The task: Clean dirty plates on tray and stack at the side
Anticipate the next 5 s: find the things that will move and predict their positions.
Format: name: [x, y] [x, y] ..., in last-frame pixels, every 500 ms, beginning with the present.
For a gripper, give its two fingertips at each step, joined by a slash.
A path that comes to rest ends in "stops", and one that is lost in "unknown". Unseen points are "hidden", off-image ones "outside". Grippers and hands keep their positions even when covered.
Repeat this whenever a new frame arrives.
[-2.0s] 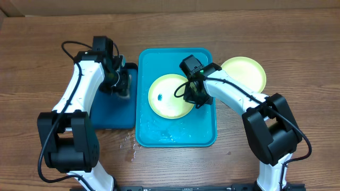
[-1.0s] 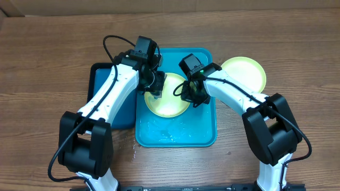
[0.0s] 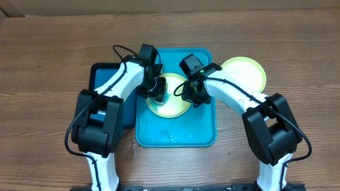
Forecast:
dark sponge: [159, 95] [169, 94] [169, 93] [167, 91] [163, 90] [158, 91] [158, 93] [159, 94] [169, 95] [165, 88] [159, 98]
robot's left gripper: [162, 96]/[162, 96] [172, 98]/[172, 98] [168, 90]/[168, 90] [166, 92]/[166, 92] [163, 93]/[164, 93] [158, 91]/[158, 91] [158, 92]/[159, 92] [160, 93]/[160, 93] [172, 97]/[172, 97] [163, 87]/[163, 87] [159, 99]/[160, 99]

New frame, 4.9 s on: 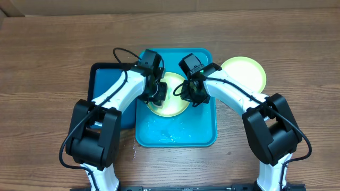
dark sponge: [158, 97] [159, 99] [162, 100] [171, 94] [169, 91] [162, 89] [163, 93] [166, 97] [165, 95] [158, 92] [160, 100]
robot's left gripper: [159, 98]/[160, 98] [161, 99]/[162, 99] [164, 100]/[164, 100] [173, 95]/[173, 95] [169, 92]/[169, 92] [163, 91]/[163, 91] [158, 87]/[158, 87] [157, 99]/[157, 99] [168, 92]/[168, 92] [157, 95]/[157, 95] [159, 101]/[159, 101]

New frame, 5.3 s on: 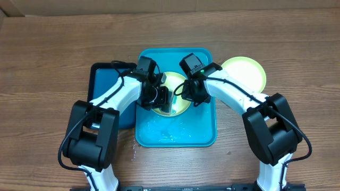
dark sponge: [167, 102] [162, 94] [158, 90] [157, 95] [155, 94] [159, 92] [163, 89] [159, 93] [162, 93] [160, 86] [120, 89]
robot's left gripper: [168, 105]/[168, 105] [163, 87]/[163, 87] [158, 92]/[158, 92] [158, 97]/[158, 97] [156, 97]/[156, 97] [164, 100]/[165, 100] [162, 90]/[162, 90] [158, 95]/[159, 95] [168, 100]/[168, 100] [160, 81]/[160, 81] [121, 89]/[121, 89]

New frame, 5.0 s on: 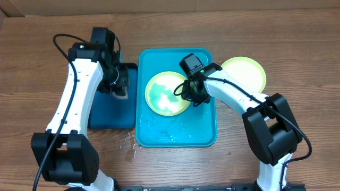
dark sponge: [120, 89] [115, 99] [115, 103] [115, 105] stops
robot's left gripper: [121, 89]/[121, 89] [115, 100]/[115, 100] [115, 104]/[116, 104] [115, 104]/[115, 104] [106, 107]/[124, 104] [101, 82]/[119, 75] [84, 87]/[102, 76] [76, 91]/[100, 76] stops

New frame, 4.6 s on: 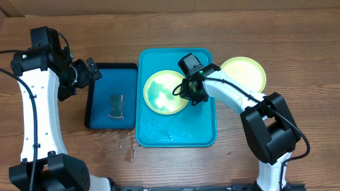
yellow plate: [166, 92] [166, 92] [175, 86] [165, 76] [133, 84] [117, 80] [110, 76] [97, 56] [96, 45] [96, 39] [96, 37]
robot's right gripper: [190, 96]/[190, 96] [189, 96]/[190, 96] [197, 93]/[197, 93] [188, 82]/[188, 82] [156, 85]/[157, 85] [147, 80]/[147, 80] [137, 73]/[137, 73] [129, 49]/[129, 49] [127, 40]/[127, 40] [128, 30]/[128, 30] [128, 30]/[128, 30]

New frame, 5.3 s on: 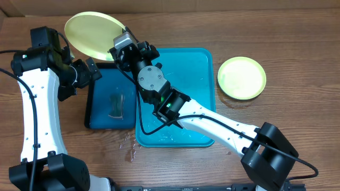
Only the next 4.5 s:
yellow plate: [96, 36] [96, 36] [96, 37] [97, 43] [108, 62] [150, 62] [201, 58] [252, 54] [249, 69] [242, 76]
robot's right gripper: [128, 30]/[128, 30] [128, 30]/[128, 30] [128, 31]/[128, 31] [128, 36]/[128, 36] [134, 52]/[134, 52] [149, 68]/[149, 68] [214, 54]/[215, 54] [278, 69]/[278, 69] [270, 83]/[270, 83] [262, 87]/[264, 89]

